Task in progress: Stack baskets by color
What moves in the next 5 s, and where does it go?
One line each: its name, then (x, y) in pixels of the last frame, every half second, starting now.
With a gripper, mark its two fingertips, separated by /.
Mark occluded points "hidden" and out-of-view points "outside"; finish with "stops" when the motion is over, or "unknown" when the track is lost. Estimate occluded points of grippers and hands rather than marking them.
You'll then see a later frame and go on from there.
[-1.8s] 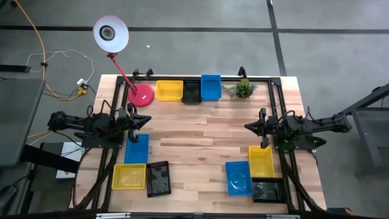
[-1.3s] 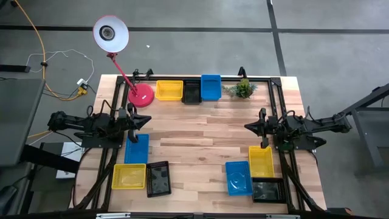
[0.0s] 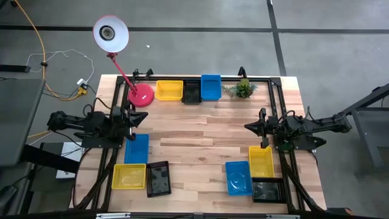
yellow basket: (170, 90) (170, 90) (170, 90) (170, 90) (170, 90) (167, 88) (165, 95) (163, 116) (151, 156) (133, 170) (126, 172)
robot's left gripper: (148, 114)/(148, 114) (159, 100)/(162, 105) (170, 94)/(174, 102) (169, 95)/(170, 103) (167, 94)/(168, 101) (167, 97)/(167, 97) (161, 94)/(161, 94) (157, 128)/(157, 128) (147, 165)/(147, 165) (127, 183)/(127, 183) (126, 184)/(126, 184)

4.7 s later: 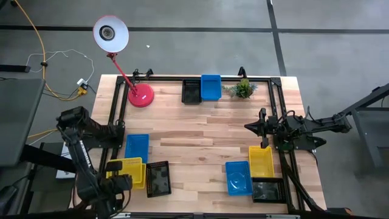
robot's left gripper: (123, 184)/(123, 184) (126, 187)/(126, 187) (128, 186)/(128, 186) (127, 184)/(127, 185) (128, 181)/(128, 189) (137, 183)/(136, 193) (131, 192)/(131, 192) (132, 187)/(132, 187) (139, 182)/(139, 182) (140, 183)/(140, 183) (137, 178)/(137, 178)

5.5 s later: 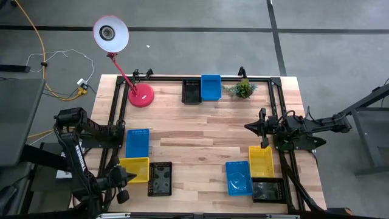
yellow basket: (261, 161) (261, 161) (261, 161) (261, 161) (261, 161) (261, 161) (261, 161) (261, 161) (261, 159) (257, 147) (215, 147)
robot's left gripper: (137, 176)/(137, 176) (150, 161)/(150, 161) (180, 152)/(180, 152) (166, 135)/(166, 135) (164, 129)/(164, 129) (164, 129)/(164, 129) (164, 129)/(164, 129) (167, 125)/(167, 125) (167, 123)/(167, 123) stops
robot's right gripper: (244, 126)/(244, 126) (244, 126)/(244, 126) (244, 126)/(244, 126) (251, 114)/(251, 114) (241, 127)/(241, 124) (266, 157)/(271, 154) (271, 156)/(277, 154) (268, 155)/(274, 153) (269, 151)/(270, 151) (261, 131)/(261, 131) (217, 133)/(217, 133)

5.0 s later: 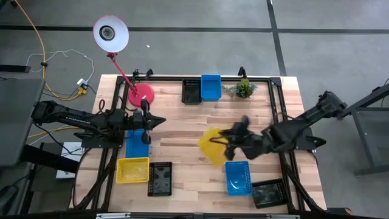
yellow basket: (132, 170) (132, 170) (132, 170) (132, 170) (134, 170) (144, 169) (153, 167) stops
yellow basket: (132, 171) (132, 171) (132, 171) (132, 171) (134, 171) (144, 169) (153, 168) stops
yellow basket: (215, 147) (189, 154) (186, 154) (201, 152) (211, 156) (211, 155) (211, 155) (210, 148) (211, 140) (205, 126) (198, 120)
black basket: (160, 179) (160, 179) (160, 179) (160, 179) (162, 179) (171, 179) (181, 178) stops
robot's left gripper: (166, 120)/(166, 120) (155, 134)/(155, 135) (154, 141)/(154, 142) (154, 160)/(154, 160) (142, 166)/(142, 166) (154, 165)/(154, 165) (166, 158)/(166, 158) (159, 142)/(159, 142) (162, 139)/(162, 139) (177, 118)/(180, 125) (188, 113)/(193, 125)
robot's right gripper: (217, 133)/(217, 133) (188, 140)/(188, 140) (184, 141)/(184, 141) (203, 137)/(203, 137) (211, 143)/(211, 143) (211, 141)/(211, 141) (211, 141)/(211, 141) (210, 134)/(210, 134) (212, 126)/(212, 126) (212, 112)/(212, 112) (205, 110)/(205, 110)

